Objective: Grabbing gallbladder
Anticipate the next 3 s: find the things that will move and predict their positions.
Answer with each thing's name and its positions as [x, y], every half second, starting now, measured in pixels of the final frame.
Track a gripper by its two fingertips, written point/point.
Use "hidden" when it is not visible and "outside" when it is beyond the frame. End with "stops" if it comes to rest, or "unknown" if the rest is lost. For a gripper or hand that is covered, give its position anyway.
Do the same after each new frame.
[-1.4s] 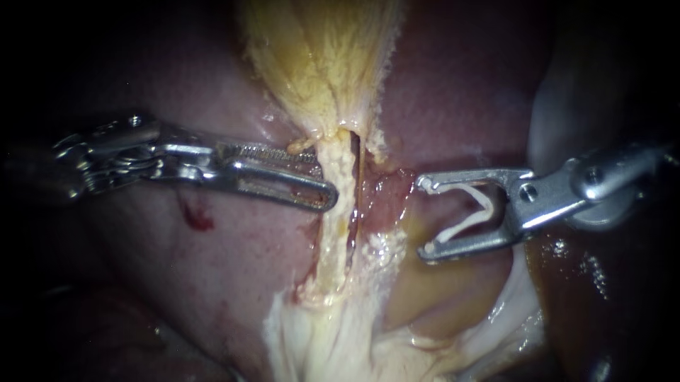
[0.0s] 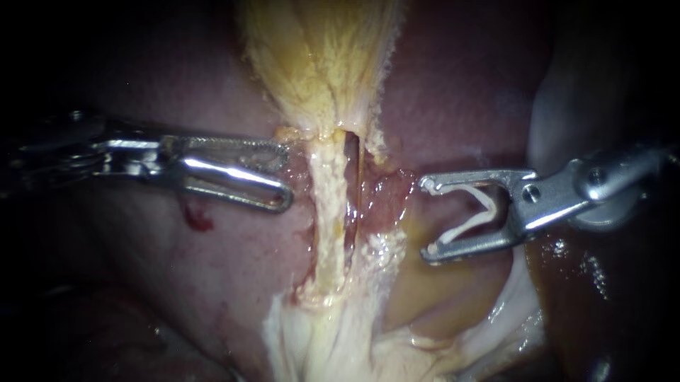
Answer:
left gripper: [287, 154]/[292, 199] [270, 117]/[276, 168] [289, 111]/[295, 166] [311, 112]/[313, 166] [319, 116]/[318, 159] [313, 126]/[310, 149] [309, 132]/[306, 143]

